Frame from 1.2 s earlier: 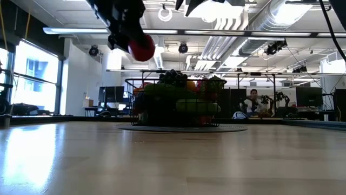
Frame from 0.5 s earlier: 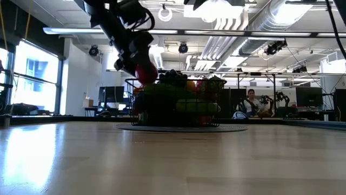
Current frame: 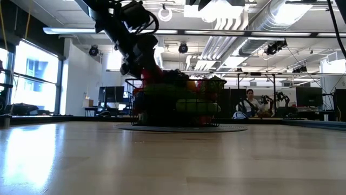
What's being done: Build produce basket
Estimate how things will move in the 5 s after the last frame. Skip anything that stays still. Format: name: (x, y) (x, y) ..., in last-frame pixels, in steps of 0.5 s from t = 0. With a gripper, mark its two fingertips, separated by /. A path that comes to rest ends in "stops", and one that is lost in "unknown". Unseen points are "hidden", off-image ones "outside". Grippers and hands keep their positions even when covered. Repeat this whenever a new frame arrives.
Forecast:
robot's left gripper: (150, 83)/(158, 78) (154, 80)/(163, 74) (153, 81)/(161, 71) (151, 83)/(160, 74) (148, 84)/(158, 77) (148, 84)/(158, 77) (151, 77)/(160, 66) (142, 39)/(142, 21) (114, 39)/(105, 19) (101, 54)/(91, 34) (99, 61)/(88, 42)
robot's right gripper: (192, 6)/(199, 11) (198, 9)/(204, 14) (201, 12)/(207, 15) stops

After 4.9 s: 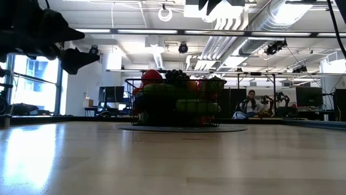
robot's left gripper: (99, 57)/(86, 37) (100, 62)/(91, 44) stops
robot's right gripper: (201, 11)/(207, 15) (201, 11)/(207, 15) (204, 12)/(208, 15) outside outside/(246, 5) (252, 14)/(250, 22) (264, 35)/(260, 43) (269, 38)/(265, 46) (271, 47)/(266, 56) (270, 49)/(266, 59) (270, 50)/(267, 60)

